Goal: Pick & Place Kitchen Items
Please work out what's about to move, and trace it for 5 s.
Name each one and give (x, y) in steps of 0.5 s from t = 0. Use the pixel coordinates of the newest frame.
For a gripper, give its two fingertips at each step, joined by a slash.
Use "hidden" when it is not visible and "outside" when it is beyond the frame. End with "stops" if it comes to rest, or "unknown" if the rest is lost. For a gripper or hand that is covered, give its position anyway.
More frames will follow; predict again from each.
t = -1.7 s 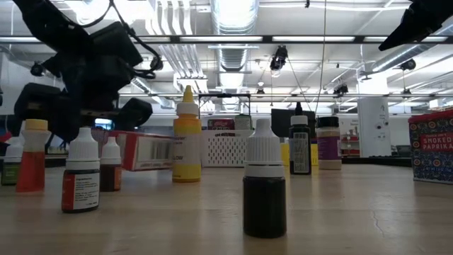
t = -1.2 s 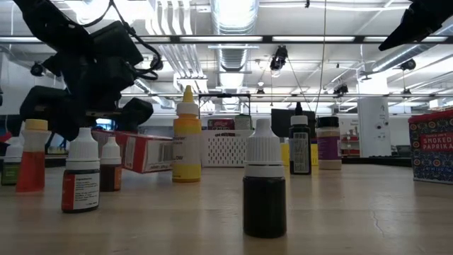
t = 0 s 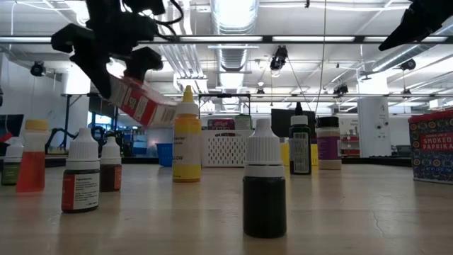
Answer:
red Froot Loops cereal box: (140, 101) (124, 108) (115, 120) (98, 131) (88, 137) (95, 138) (107, 138) (112, 138) stops
robot's left gripper: (138, 101)/(110, 98) (121, 101)/(90, 96) (119, 108)/(91, 105) (101, 117)/(71, 114) (91, 120)/(63, 118) (101, 121)/(75, 120) (117, 125)/(91, 125) (120, 121)/(91, 122) (120, 108)/(92, 106) (126, 92)/(93, 84) (158, 51)/(127, 31)

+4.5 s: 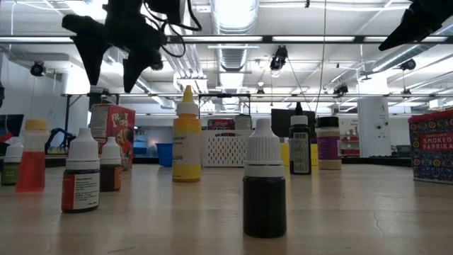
robot's left gripper: (126, 92)/(93, 84) (158, 51)/(127, 31) (181, 33)/(164, 10) (162, 39)/(154, 24) (137, 55)/(145, 44) (106, 69)/(119, 63) (107, 70)/(121, 64) (106, 73)/(122, 66) (108, 94)/(125, 91) (108, 103)/(127, 103) (107, 113)/(125, 115)

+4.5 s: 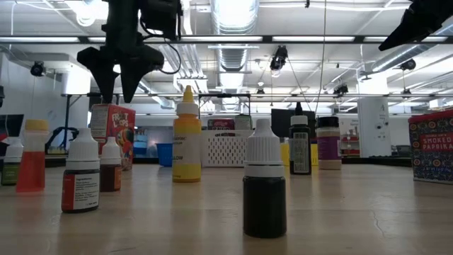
red Froot Loops cereal box: (113, 137) (112, 137) (111, 137) (110, 137) (108, 136) (106, 135) (116, 124) (166, 86) (184, 86) (202, 85) (212, 95)
robot's left gripper: (108, 103)/(127, 103) (107, 113)/(125, 115) (95, 136)/(113, 138) (106, 134)/(124, 135) (104, 144)/(121, 145) (106, 145)/(118, 145) (111, 135)/(120, 135) (183, 77)/(190, 70) (202, 78)/(206, 74) (213, 93)/(215, 92) (213, 99)/(214, 99)

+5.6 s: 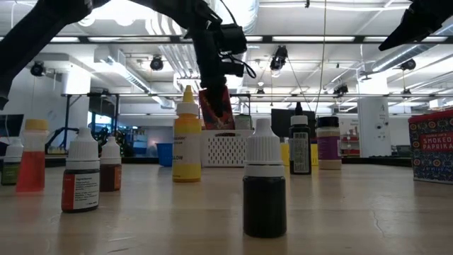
red Froot Loops cereal box: (217, 114) (216, 130) (217, 140) stops
robot's left gripper: (220, 114)/(220, 116) (220, 132)/(219, 134) (220, 138)/(218, 142) (213, 127)/(210, 133) (197, 73)/(199, 72) (175, 49)/(178, 42) (146, 66)/(144, 57) (161, 53)/(158, 40) (156, 68)/(153, 58) (159, 61)/(154, 52) (126, 80)/(112, 68)

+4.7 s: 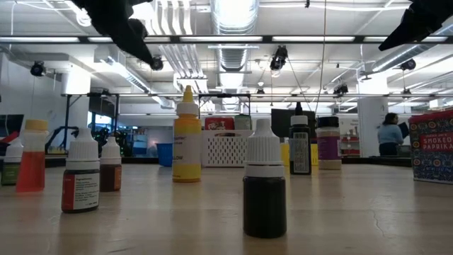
small green dropper bottle with white cap: (13, 162) (13, 162) (13, 162) (13, 162) (13, 162) (13, 162) (13, 162) (13, 162) (15, 162) (17, 161) (23, 152)
robot's left gripper: (153, 66)/(145, 58) (90, 81)/(71, 66) (46, 109)/(12, 102) (37, 129)/outside (33, 144)/outside (30, 154)/outside (32, 156)/(2, 157) (30, 156)/(5, 157) (27, 156)/(8, 157) (24, 156)/(12, 156) (30, 145)/(20, 144)

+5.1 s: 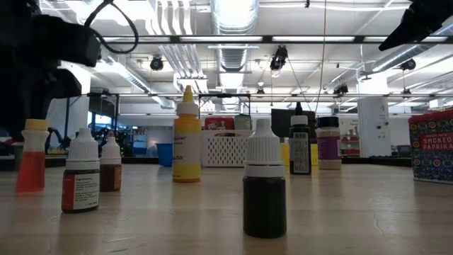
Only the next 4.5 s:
small green dropper bottle with white cap: (26, 147) (97, 109) (153, 79) hidden hidden hidden hidden hidden hidden hidden
robot's left gripper: (34, 139)/(24, 137) (96, 99)/(94, 96) (166, 79)/(169, 76) (186, 102)/(189, 101) (186, 131)/(188, 130) (189, 143)/(192, 143) (194, 149)/(197, 149) (193, 152)/(196, 152) (194, 152)/(198, 151) (188, 134)/(192, 133)

